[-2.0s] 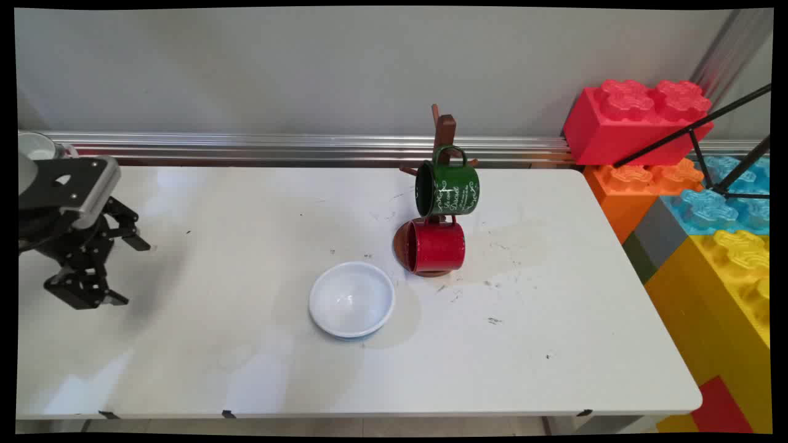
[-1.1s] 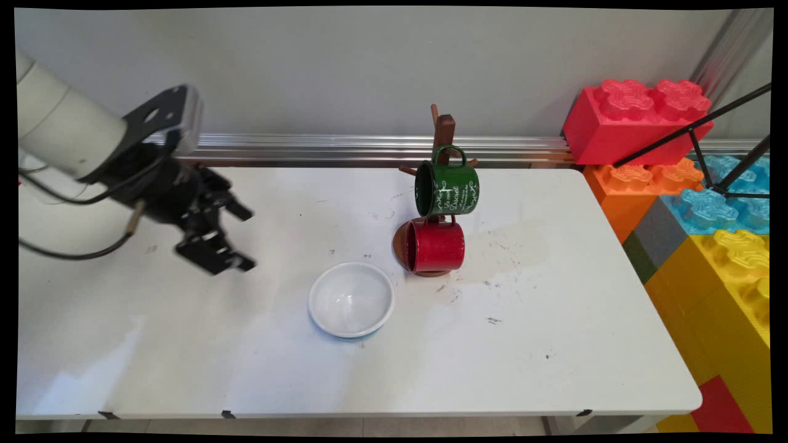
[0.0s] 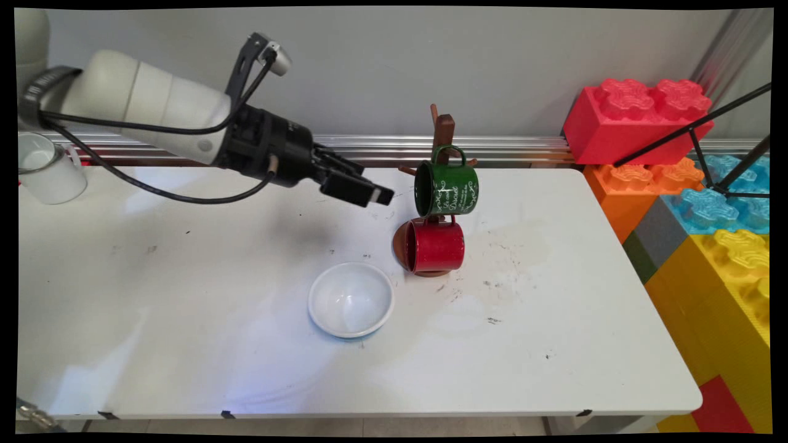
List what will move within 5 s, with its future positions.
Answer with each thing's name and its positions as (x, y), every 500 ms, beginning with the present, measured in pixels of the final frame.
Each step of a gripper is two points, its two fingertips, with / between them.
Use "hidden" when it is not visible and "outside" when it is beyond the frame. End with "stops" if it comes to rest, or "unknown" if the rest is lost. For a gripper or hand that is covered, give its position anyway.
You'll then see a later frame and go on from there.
robot gripper: (392, 198)/(363, 170) (417, 191)/(385, 170) (425, 193)/(394, 171) (429, 198)/(401, 173) (436, 200)/(408, 175) (446, 200)/(417, 176) (452, 201)/(423, 177) (456, 201)/(430, 180) (457, 198)/(443, 184) (453, 194)/(449, 189) (454, 192)/(450, 187)

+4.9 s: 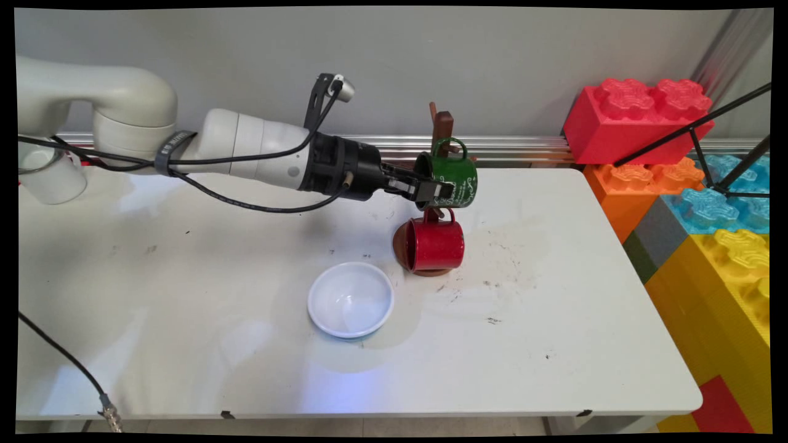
green mug: (445, 177) (452, 182) (460, 186) (464, 190) (443, 191) (405, 196) (372, 198) (345, 195) (321, 193) (322, 203) (324, 213)
robot gripper: (453, 192)/(449, 187) (460, 195)/(455, 190) (466, 197)/(461, 193) (468, 201)/(463, 196) (446, 207)/(442, 201) (404, 215)/(401, 209) (367, 218)/(366, 212) (338, 214)/(338, 209) (313, 212)/(314, 207) (314, 221)/(316, 216) (317, 230)/(318, 225)

